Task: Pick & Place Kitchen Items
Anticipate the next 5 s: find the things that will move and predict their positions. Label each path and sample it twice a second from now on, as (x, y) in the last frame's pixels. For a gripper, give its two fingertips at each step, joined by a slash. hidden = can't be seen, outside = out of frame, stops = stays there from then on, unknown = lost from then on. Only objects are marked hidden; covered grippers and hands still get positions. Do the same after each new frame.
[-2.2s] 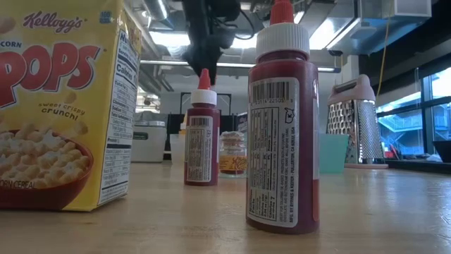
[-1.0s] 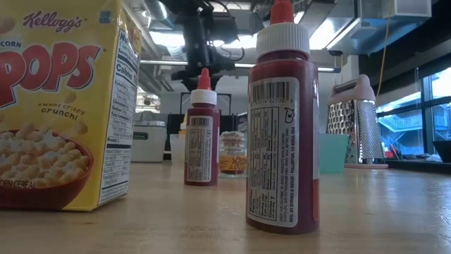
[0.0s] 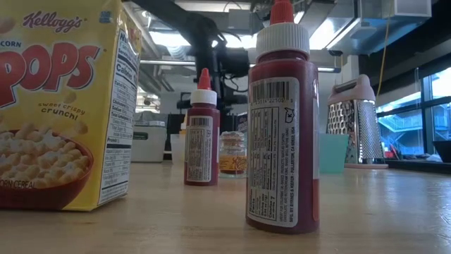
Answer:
black robot gripper: (193, 131)/(227, 128) (194, 132)/(227, 129) (195, 132)/(226, 130) (198, 129)/(221, 128) (193, 91)/(204, 90) outside outside outside outside outside outside

